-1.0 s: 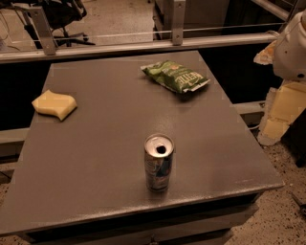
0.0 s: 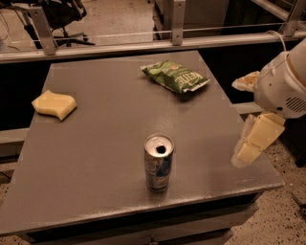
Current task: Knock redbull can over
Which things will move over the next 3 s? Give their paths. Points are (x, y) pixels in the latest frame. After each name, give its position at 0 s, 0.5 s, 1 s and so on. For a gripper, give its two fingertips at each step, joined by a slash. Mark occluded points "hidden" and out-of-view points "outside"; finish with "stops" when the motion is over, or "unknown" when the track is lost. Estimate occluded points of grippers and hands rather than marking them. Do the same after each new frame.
silver and blue Red Bull can: (159, 163) (159, 163) (159, 163) (148, 154) (141, 147) (137, 139) (133, 132)
robot gripper: (233, 85)/(238, 163) (205, 104)/(208, 183) (183, 111)/(186, 187) (164, 103)/(162, 174) (165, 95)/(161, 163) (176, 85)/(173, 152) (187, 76)/(185, 140)

